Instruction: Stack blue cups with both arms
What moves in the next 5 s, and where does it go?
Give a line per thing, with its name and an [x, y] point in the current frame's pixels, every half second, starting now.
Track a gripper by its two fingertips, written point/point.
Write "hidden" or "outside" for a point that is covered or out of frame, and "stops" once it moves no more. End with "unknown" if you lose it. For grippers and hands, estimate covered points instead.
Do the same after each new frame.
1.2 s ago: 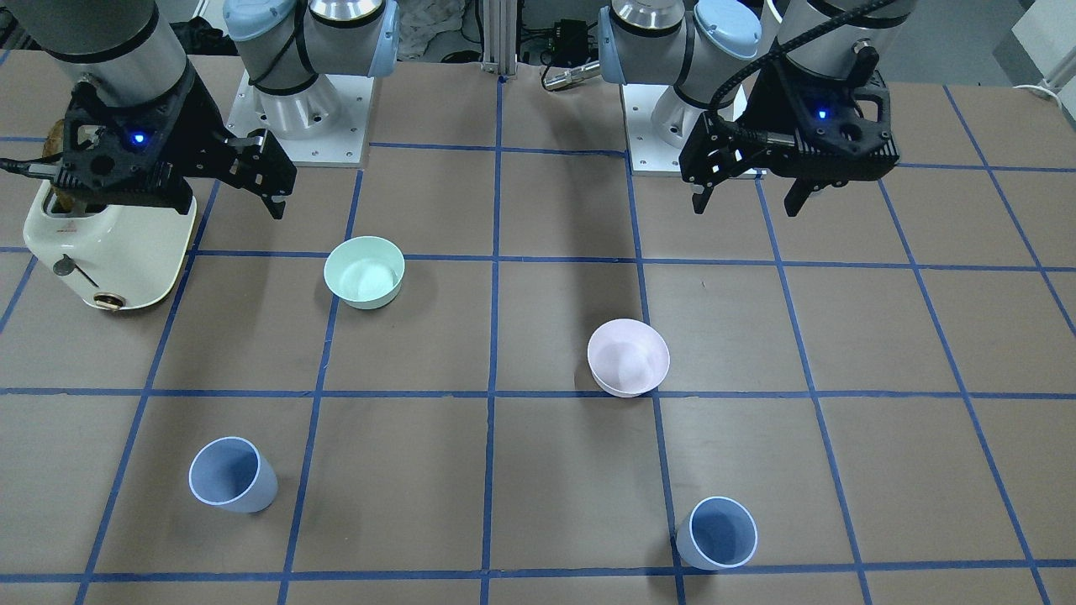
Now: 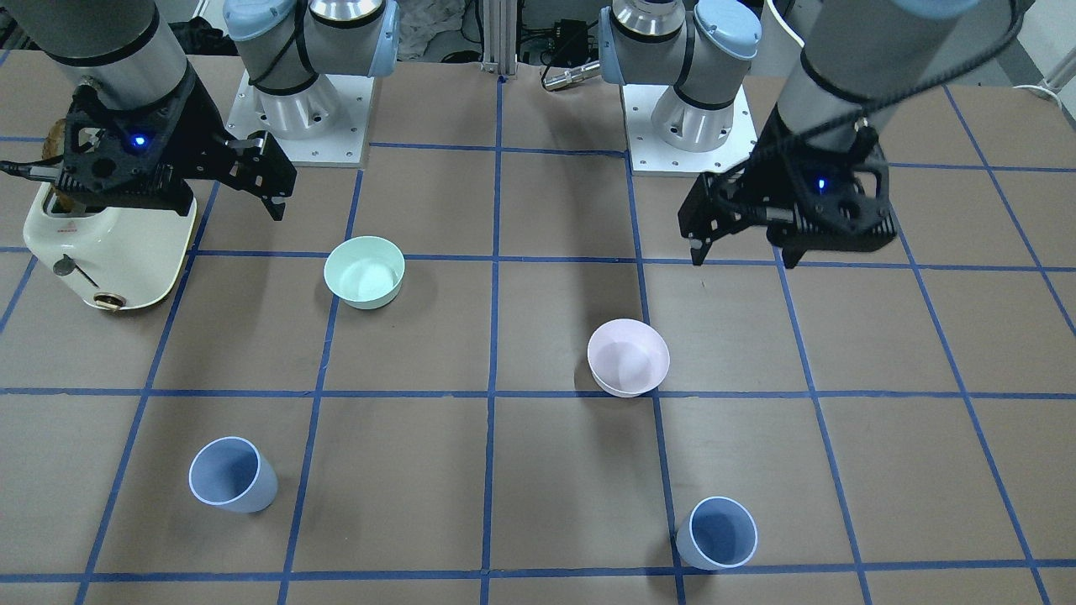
blue cup: [718, 534] [718, 534] [718, 534] [685, 520] [601, 483] [519, 448] [488, 434] [475, 427] stops
blue cup: [232, 476] [232, 476] [232, 476] [233, 476] [234, 476] [235, 476] [229, 483] [250, 460] [288, 417] [419, 371] [471, 368]
robot's left gripper: [781, 271]/[697, 268] [770, 466]/[689, 455] [744, 547]/[673, 533] [712, 549]/[682, 542] [651, 531]/[648, 530] [483, 448]/[480, 447] [450, 430]/[447, 429] [496, 425]/[442, 423] [600, 308]/[517, 311] [670, 238]/[591, 241] [748, 221]/[667, 214]
robot's right gripper: [279, 216]/[193, 212] [264, 253]/[177, 252] [212, 393]/[126, 390] [194, 478]/[112, 473] [216, 493]/[140, 488] [226, 491]/[155, 487] [213, 489]/[180, 487] [191, 471]/[188, 471] [244, 416]/[240, 415] [396, 363]/[392, 363] [452, 353]/[448, 352]

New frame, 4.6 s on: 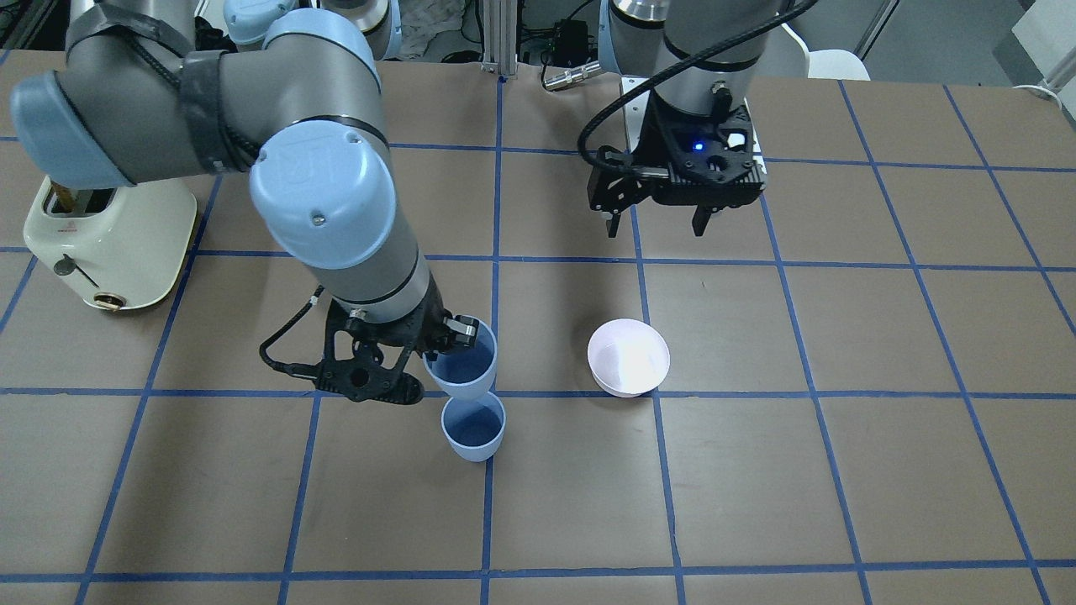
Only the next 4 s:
blue cup: [461, 358] [475, 372] [481, 381] [478, 391] [475, 404] stops
robot's left gripper: [690, 236]/[611, 237] [760, 214]/[678, 205] [771, 210]/[688, 201] [771, 210]/[688, 201] [773, 210]/[690, 202] stops
robot's right gripper: [426, 353]/[423, 353] [452, 359]/[449, 359] [454, 374]/[450, 373] [448, 378]/[445, 377] [443, 389]/[433, 386] [442, 397]/[378, 380] [322, 377]/[240, 367] [274, 303]/[187, 295] [267, 254]/[178, 245]

